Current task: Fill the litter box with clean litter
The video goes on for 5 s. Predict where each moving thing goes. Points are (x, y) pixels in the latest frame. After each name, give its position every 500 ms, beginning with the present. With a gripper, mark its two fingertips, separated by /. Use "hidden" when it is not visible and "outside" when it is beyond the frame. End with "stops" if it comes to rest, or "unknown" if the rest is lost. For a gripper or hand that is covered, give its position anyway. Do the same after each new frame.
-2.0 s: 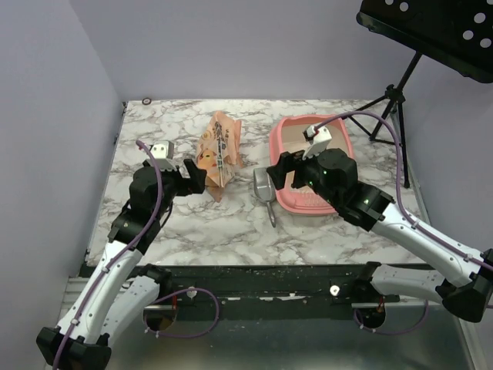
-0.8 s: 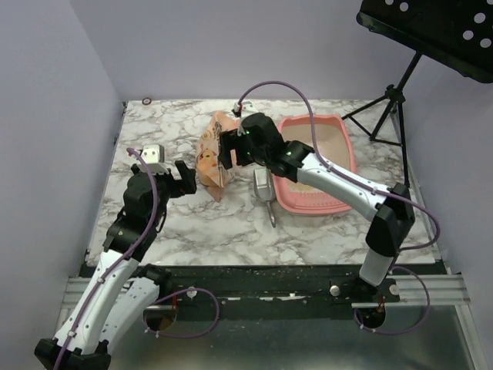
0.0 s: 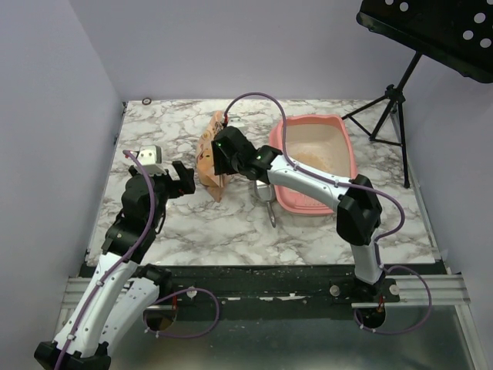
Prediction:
long thin bag clip: (220, 163) (222, 163) (228, 165) (262, 175) (310, 190) (340, 200) hidden hidden hidden (366, 213) (366, 213)
robot's left gripper: (165, 170)/(191, 168) (165, 170)/(192, 168) (166, 170)/(192, 169) (166, 171)/(193, 169) (167, 171)/(194, 169) (168, 171)/(194, 169) (171, 171)/(197, 170) (174, 171)/(200, 171) (174, 171)/(200, 171) (178, 172)/(204, 172) (183, 171)/(208, 172)
robot's right gripper: (215, 167)/(232, 164) (218, 164)/(227, 163) (229, 164)/(229, 164) (262, 177)/(262, 177) (320, 189)/(320, 189) (361, 193)/(361, 193) (390, 196)/(390, 196) (376, 210)/(378, 212) (370, 199)/(379, 210) (341, 154)/(355, 161) (265, 138)/(278, 139)

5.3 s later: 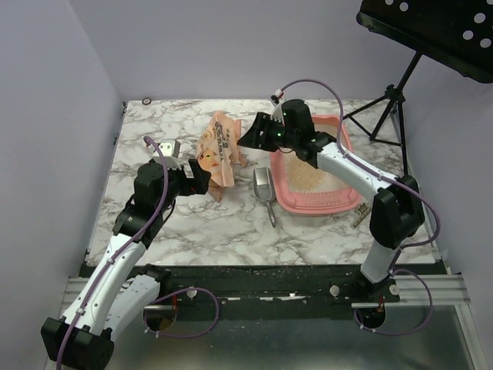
orange cat litter bag: (220, 154) (220, 154) (220, 154) (220, 154) (218, 154) (223, 164) (233, 180) (243, 196) (244, 203) (245, 210) (245, 210)
robot's left gripper: (185, 170)/(209, 172) (187, 170)/(211, 172) (188, 170)/(212, 173) (187, 170)/(211, 172) (188, 170)/(212, 173) (187, 167)/(212, 169) (183, 146)/(209, 147) (197, 136)/(222, 141) (238, 133)/(247, 152) (247, 162)/(249, 175) (258, 177)/(259, 187)
robot's right gripper: (239, 143)/(250, 145) (229, 155)/(239, 159) (226, 169)/(234, 173) (223, 171)/(230, 175) (223, 175)/(223, 175) (217, 173)/(217, 173) (232, 183)/(232, 183) (245, 226)/(245, 226) (255, 243)/(255, 243) (257, 245)/(257, 245) (258, 247)/(258, 247)

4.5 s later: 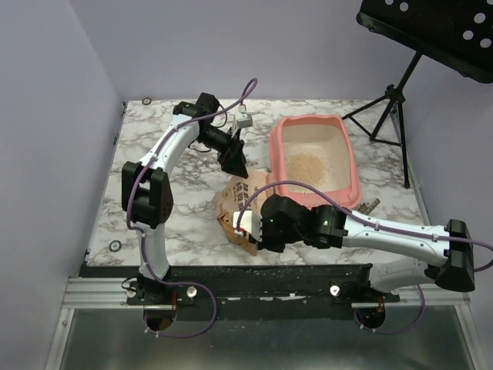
orange cat litter bag: (245, 210) (245, 210) (245, 210) (243, 209) (238, 203) (236, 201) (237, 202) (239, 200) stops
robot's left gripper: (247, 162)/(248, 175) (258, 177)/(259, 187) (259, 183)/(259, 183) (247, 176)/(247, 176) (233, 165)/(233, 165) (231, 164)/(231, 164) (232, 165)/(232, 165) (226, 154)/(226, 155) (183, 141)/(196, 146) (179, 155)/(193, 159) (190, 158)/(206, 170)
robot's right gripper: (257, 245)/(257, 245) (258, 247)/(258, 247) (259, 246)/(259, 246) (252, 217)/(262, 195) (249, 179)/(260, 157) (250, 179)/(257, 157) (244, 190)/(249, 170) (243, 177)/(243, 177) (227, 190)/(227, 190) (225, 196)/(224, 192) (248, 196)/(253, 172)

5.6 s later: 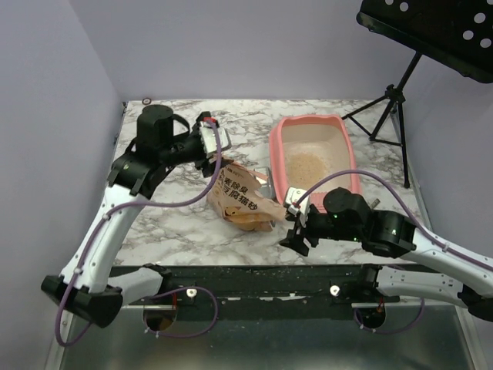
orange cat litter bag: (243, 197) (243, 197) (243, 198) (240, 204) (234, 208) (231, 210) stops
robot's left gripper: (226, 132)/(234, 159) (238, 144)/(241, 169) (242, 161)/(244, 176) (229, 183)/(229, 183) (211, 193)/(211, 193) (206, 194)/(206, 194) (204, 194)/(204, 194) (204, 194)/(204, 194) (204, 194)/(204, 194) stops
robot's right gripper: (279, 242)/(286, 220) (278, 244)/(284, 221) (278, 245)/(283, 222) (271, 237)/(280, 216) (250, 213)/(257, 195) (245, 192)/(245, 192) (239, 201)/(239, 201) (235, 199)/(235, 199) (236, 212)/(236, 212) (233, 211)/(233, 211) (229, 222)/(230, 210)

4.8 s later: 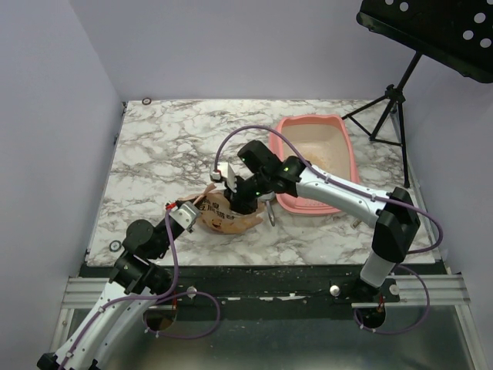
orange cat litter bag: (229, 210) (230, 209) (231, 207) (231, 207) (231, 207) (231, 207) (230, 207) (230, 207) (227, 203) (225, 200) (224, 200)
metal scoop: (265, 193) (265, 193) (265, 193) (265, 193) (265, 193) (265, 193) (265, 191) (264, 179) (262, 155) (266, 154) (264, 172)
robot's left gripper: (205, 194)/(205, 194) (211, 191)/(211, 191) (219, 187)/(221, 190) (219, 187)/(221, 190) (216, 186)/(220, 190) (216, 186)/(219, 190) (216, 185)/(220, 190) (215, 184)/(219, 189) (207, 164)/(219, 177) (214, 131)/(230, 149) (233, 142)/(247, 154)
robot's right gripper: (229, 217)/(230, 215) (229, 216)/(232, 201) (236, 206)/(245, 188) (258, 203)/(274, 190) (262, 224)/(280, 218) (258, 219)/(275, 217) (269, 213)/(273, 213) (272, 203)/(276, 203) (269, 172)/(273, 170) (284, 178)/(288, 175) (293, 193)/(296, 188)

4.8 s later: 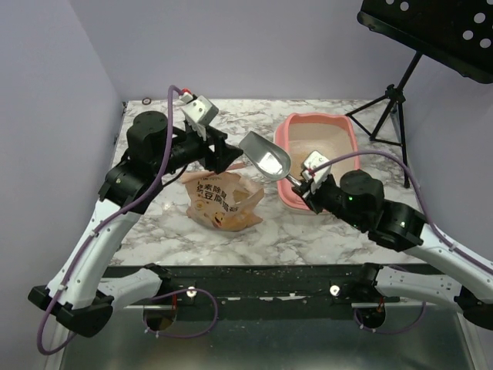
metal scoop: (270, 160) (263, 176) (265, 176) (260, 171) (245, 165) (237, 155) (244, 160) stops
robot's left gripper: (229, 136)/(243, 150) (236, 147)/(248, 157) (240, 152)/(250, 161) (248, 158)/(248, 158) (217, 150)/(217, 150) (213, 146)/(213, 146) (222, 151)/(222, 151) stops
robot's right gripper: (294, 186)/(297, 181) (291, 196)/(293, 191) (294, 194)/(296, 189) (293, 193)/(295, 188) (272, 174)/(289, 158) (280, 139)/(294, 132) (287, 163)/(292, 153) (283, 164)/(286, 156) (280, 165)/(281, 160) (277, 165)/(277, 161) (274, 164)/(274, 162)

